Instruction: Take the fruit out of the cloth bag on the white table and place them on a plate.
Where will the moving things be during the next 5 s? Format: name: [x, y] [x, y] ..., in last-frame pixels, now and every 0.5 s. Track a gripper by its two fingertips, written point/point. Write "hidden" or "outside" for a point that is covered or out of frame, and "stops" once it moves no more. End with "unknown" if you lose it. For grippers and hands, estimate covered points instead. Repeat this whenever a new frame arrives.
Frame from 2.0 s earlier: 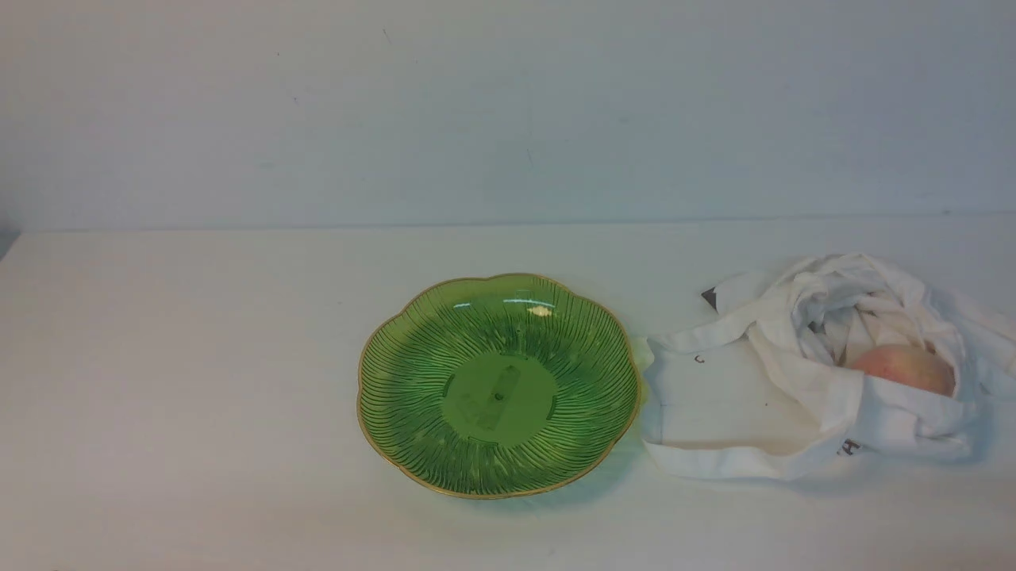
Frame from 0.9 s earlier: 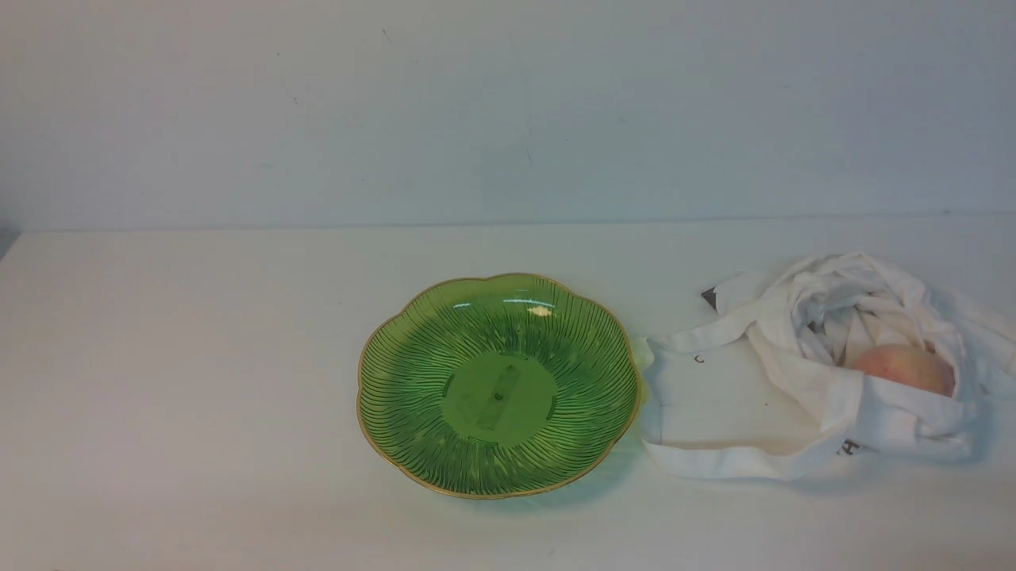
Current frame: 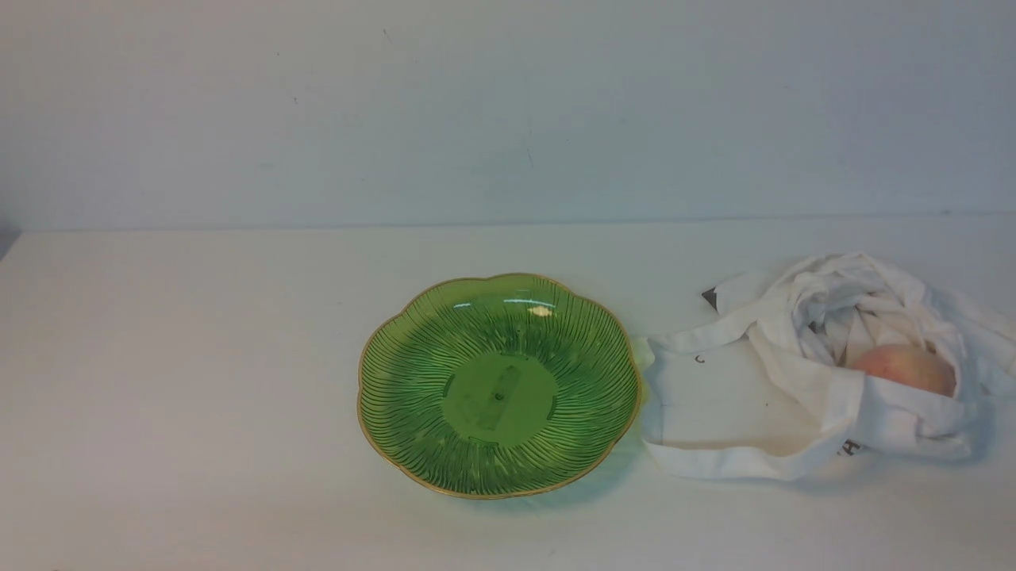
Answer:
pink peach: [903, 385] [903, 385] [903, 385] [903, 385] [903, 385] [905, 388] [896, 367] [870, 308] [637, 255] [549, 377] [536, 385]
robot's right gripper: outside outside [966, 305]/[968, 305] [889, 312]/[924, 311] [859, 360]/[941, 360] [862, 366]/[933, 365] [869, 336]/[941, 334] [842, 274]/[913, 279] [625, 224]/[680, 229] [533, 350]/[586, 343] [533, 360]/[599, 348]

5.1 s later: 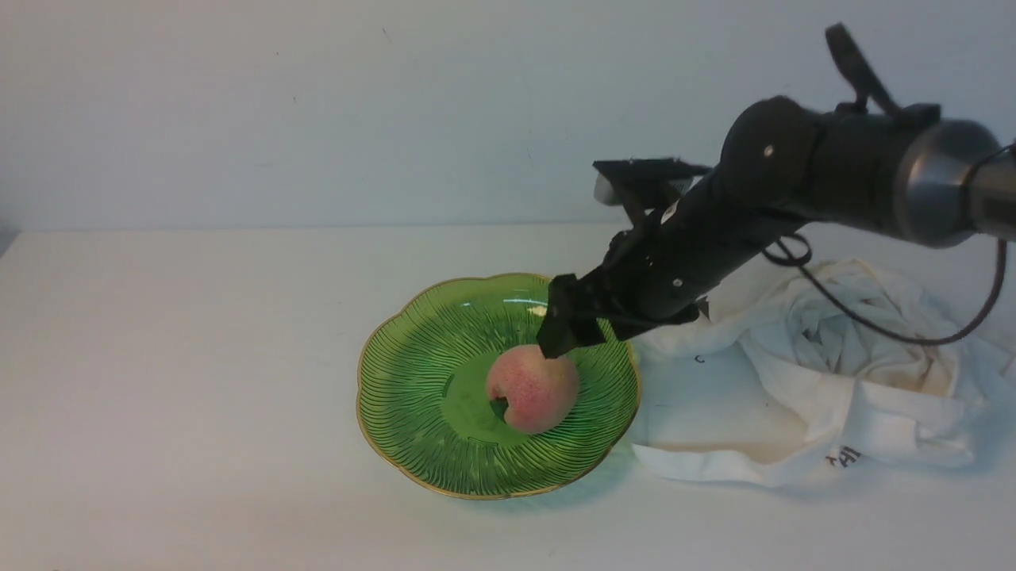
robot's right gripper: [547, 345]/[611, 328] [859, 17]/[861, 16] outside outside outside outside outside stops

